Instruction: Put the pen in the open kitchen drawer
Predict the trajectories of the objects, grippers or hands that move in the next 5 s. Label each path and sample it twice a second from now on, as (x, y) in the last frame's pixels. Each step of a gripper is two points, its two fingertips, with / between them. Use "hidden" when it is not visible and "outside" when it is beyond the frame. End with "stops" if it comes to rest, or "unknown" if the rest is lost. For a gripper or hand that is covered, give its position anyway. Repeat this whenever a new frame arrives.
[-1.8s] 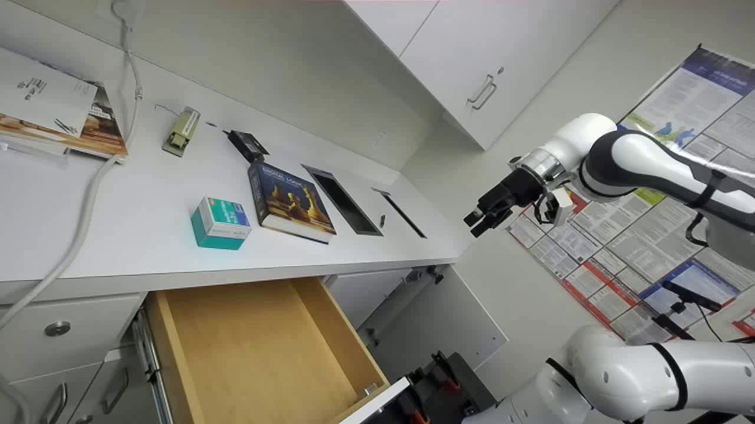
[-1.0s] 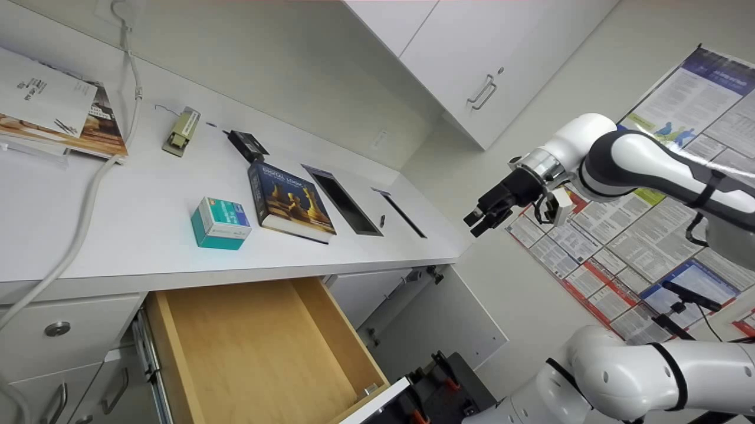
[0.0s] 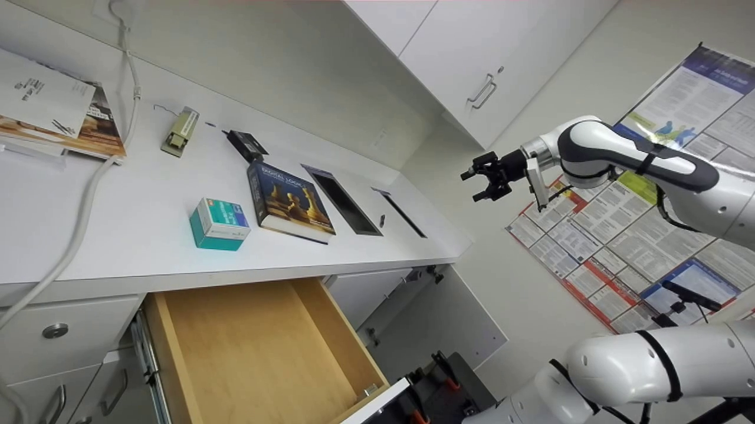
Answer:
gripper: (473, 198)/(462, 179) (473, 197)/(463, 177) (452, 192)/(438, 173) (429, 201)/(414, 185) (418, 209)/(403, 194) (413, 211)/(398, 196) (400, 214)/(385, 199) (393, 218)/(377, 204) (389, 222)/(375, 211) (382, 220)/(378, 217) (381, 216)/(379, 214)

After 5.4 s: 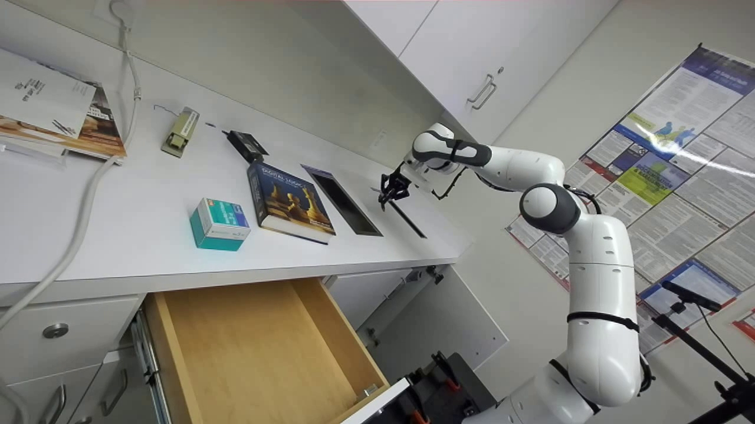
red pen: (382, 204) (366, 210) (352, 207) (339, 200) (326, 193) (316, 221) (308, 262) (299, 302) (282, 323) (265, 345) (260, 354)
gripper: (383, 203)/(380, 201) (368, 204)/(365, 203) (361, 219)/(359, 220) (352, 209)/(350, 209) (328, 185)/(326, 186) (299, 225)/(300, 228) (300, 242)/(301, 245) (294, 306)/(297, 310) (271, 345)/(273, 351) (260, 348)/(262, 354) (247, 343)/(255, 372)

